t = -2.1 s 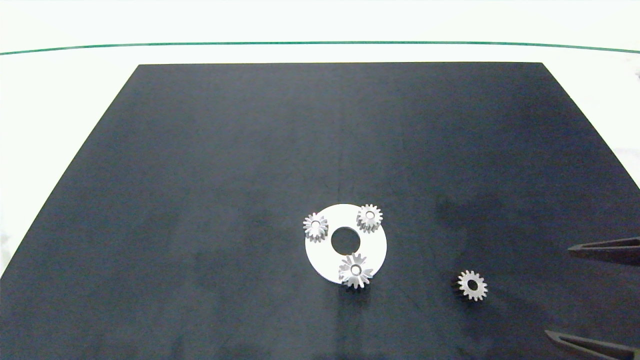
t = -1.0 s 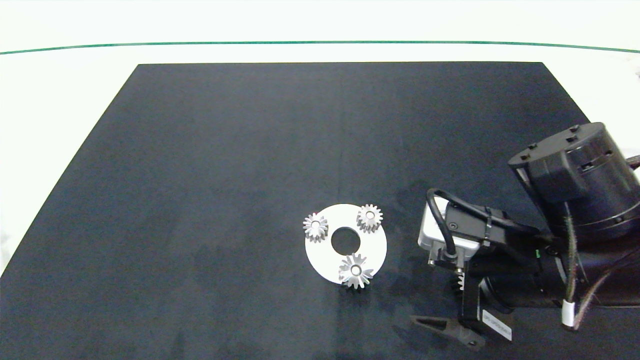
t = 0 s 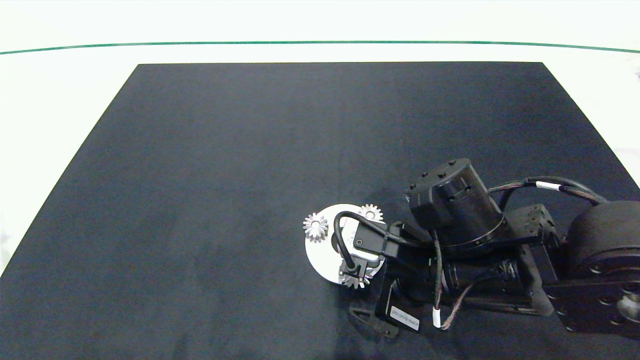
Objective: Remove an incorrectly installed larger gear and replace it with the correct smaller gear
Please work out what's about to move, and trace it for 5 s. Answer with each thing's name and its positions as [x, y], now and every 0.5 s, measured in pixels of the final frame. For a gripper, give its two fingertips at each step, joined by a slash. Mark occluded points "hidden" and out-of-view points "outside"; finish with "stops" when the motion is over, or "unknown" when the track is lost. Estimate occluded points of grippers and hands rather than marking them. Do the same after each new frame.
large silver gear: [355, 271] [355, 271] [355, 271] [355, 271] [355, 271] [355, 271] [352, 274] [358, 269] [396, 241] [458, 211] [481, 205]
robot's right gripper: [353, 305]/[371, 239] [336, 293]/[355, 235] [334, 290]/[350, 242] [337, 285]/[350, 247] [341, 282]/[350, 253] [342, 278]/[348, 258] [339, 280]/[345, 260] [339, 274]/[346, 253] [371, 255]/[378, 234] [443, 215]/[453, 200] [470, 211]/[481, 200]

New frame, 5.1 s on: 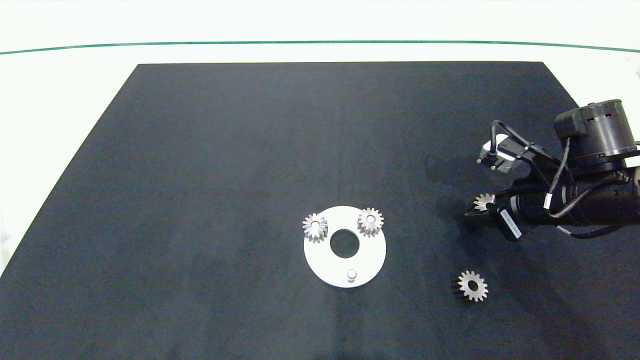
large silver gear: [486, 204] [489, 209] [492, 214] stops
robot's right gripper: [472, 208]/[483, 198] [474, 214]/[485, 204] [465, 229]/[500, 199] [464, 246]/[494, 202] [478, 309]/[496, 243] [455, 309]/[474, 248] [452, 309]/[472, 250] [455, 305]/[476, 251] [457, 302]/[475, 256] [459, 299]/[473, 262] [456, 293]/[469, 265]

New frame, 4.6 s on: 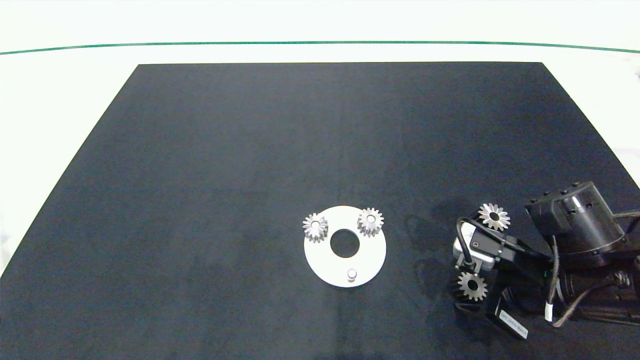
small grey gear: [472, 286] [470, 284] [471, 281] [473, 277] [470, 268] [448, 251] [415, 252] [396, 259] [377, 267] [362, 272] [357, 271]
robot's right gripper: [459, 298]/[473, 263] [456, 291]/[468, 266] [458, 287]/[466, 270] [460, 285]/[465, 273] [458, 268]/[464, 257] [438, 253]/[445, 241] [401, 253]/[407, 240] [369, 259]/[375, 245] [354, 267]/[360, 254] [352, 276]/[357, 262] [345, 274]/[350, 261]

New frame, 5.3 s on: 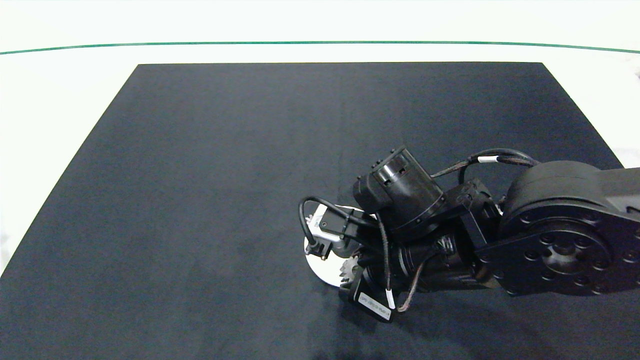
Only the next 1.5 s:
robot's right gripper: [344, 276]/[349, 262] [340, 275]/[345, 261] [334, 273]/[339, 259] [326, 303]/[350, 242]

